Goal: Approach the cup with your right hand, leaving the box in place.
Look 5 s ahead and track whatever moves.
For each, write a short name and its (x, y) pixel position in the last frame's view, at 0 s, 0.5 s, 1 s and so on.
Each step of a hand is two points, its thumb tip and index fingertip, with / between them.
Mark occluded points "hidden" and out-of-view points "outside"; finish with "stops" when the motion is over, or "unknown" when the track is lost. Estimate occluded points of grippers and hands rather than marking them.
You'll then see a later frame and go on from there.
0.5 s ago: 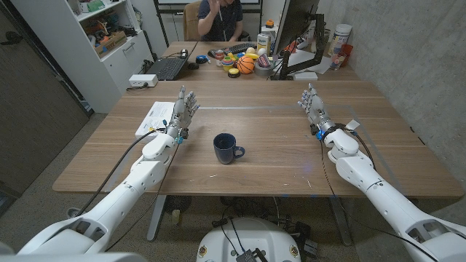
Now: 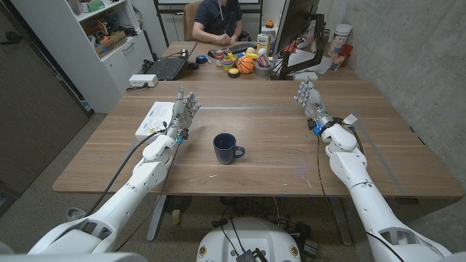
right robot hand: (300, 87)/(307, 79) (294, 88)/(298, 73) (288, 88)/(289, 68) (275, 86)/(276, 66) (257, 83)/(261, 65) (239, 89)/(245, 70) (224, 110)/(227, 85) (211, 130)/(212, 99) (210, 145)/(205, 112) (212, 154)/(202, 121) (210, 159)/(198, 126)

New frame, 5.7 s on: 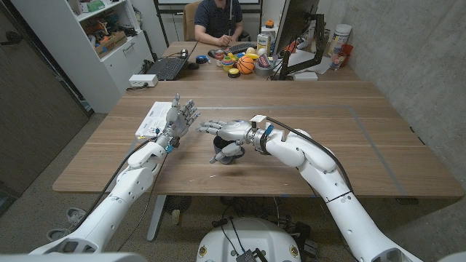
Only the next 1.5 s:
human hand on the left: (229, 37)/(232, 39) (228, 40)/(228, 43) (227, 43)/(225, 46) (226, 44)/(224, 48)

